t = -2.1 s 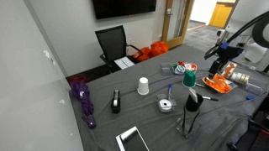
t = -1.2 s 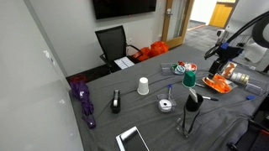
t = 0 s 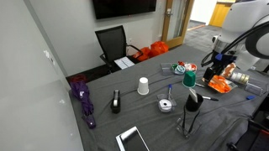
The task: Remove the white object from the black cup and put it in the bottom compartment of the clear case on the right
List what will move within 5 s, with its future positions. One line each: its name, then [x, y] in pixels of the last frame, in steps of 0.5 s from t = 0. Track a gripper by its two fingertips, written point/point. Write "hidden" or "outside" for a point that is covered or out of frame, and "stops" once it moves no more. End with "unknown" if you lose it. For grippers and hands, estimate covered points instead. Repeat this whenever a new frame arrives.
flat white object: [194, 96] [194, 96] [194, 96] [194, 97] [194, 97] [195, 98] [195, 98] [194, 95] [194, 90] [208, 83] [224, 76]
gripper: [216, 74]/[207, 82] [209, 82]/[196, 88] [204, 86]/[190, 91] [203, 88]/[189, 93] [203, 89]/[190, 94] [200, 92]/[193, 95] [196, 93]/[195, 93] [194, 89]/[193, 89] [194, 83]/[193, 84] [208, 77]/[207, 78] [222, 68]/[222, 69]

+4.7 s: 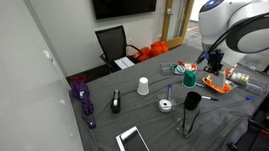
flat white object: [218, 79] [229, 72] [230, 73] [231, 74] [246, 76] hidden hidden hidden hidden hidden hidden
gripper: [217, 73]/[216, 74] [227, 65]/[226, 66] [228, 69]/[228, 70] [228, 68]/[227, 69] [240, 67]/[240, 68] [255, 65]/[255, 66] [265, 67]/[266, 69] outside outside stops

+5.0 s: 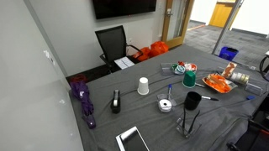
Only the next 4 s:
flat white object: hidden hidden hidden hidden hidden hidden [260, 86] [255, 85] [251, 85]
gripper: outside [267, 75]/[267, 76] [265, 75]/[265, 76] [263, 75]/[263, 76] [264, 77]/[264, 78] [264, 76]/[263, 80] [266, 73]/[264, 83] [261, 83]/[260, 93] [253, 86]/[252, 95]

